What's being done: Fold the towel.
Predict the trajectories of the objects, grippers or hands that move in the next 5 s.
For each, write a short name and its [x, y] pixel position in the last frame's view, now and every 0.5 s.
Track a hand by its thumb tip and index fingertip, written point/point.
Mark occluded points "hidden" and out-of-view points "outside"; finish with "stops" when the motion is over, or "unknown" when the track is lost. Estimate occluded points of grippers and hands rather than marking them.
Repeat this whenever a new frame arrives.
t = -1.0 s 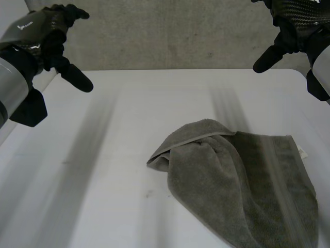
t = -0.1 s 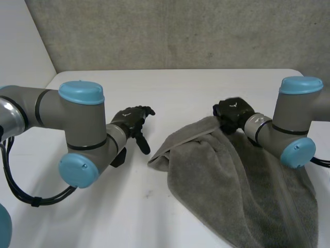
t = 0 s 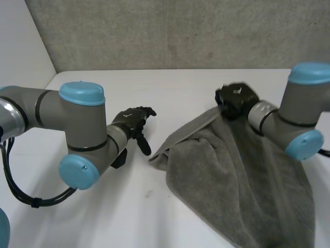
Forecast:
gray towel: [239, 180] [229, 171] [220, 175] [198, 44] [178, 131] [175, 138] [173, 142] [174, 141] [180, 134] [189, 129] [177, 159]
left hand: [148, 153]/[155, 115] [170, 144]/[176, 108] [139, 127]/[143, 116] outside [109, 150]/[114, 142] [105, 165]/[113, 144] [101, 177]/[113, 144] [100, 181]/[113, 146] [102, 172]/[109, 152] [88, 149]/[94, 138] [64, 156]/[76, 143]
right hand: [225, 115]/[219, 104] [239, 96]/[230, 84] [240, 130]/[227, 119] outside [227, 174]/[213, 163] [234, 162]/[209, 146] [233, 148]/[208, 134] [231, 129]/[222, 123] [275, 104]/[273, 95] [302, 108]/[300, 99] [305, 154]/[298, 145]

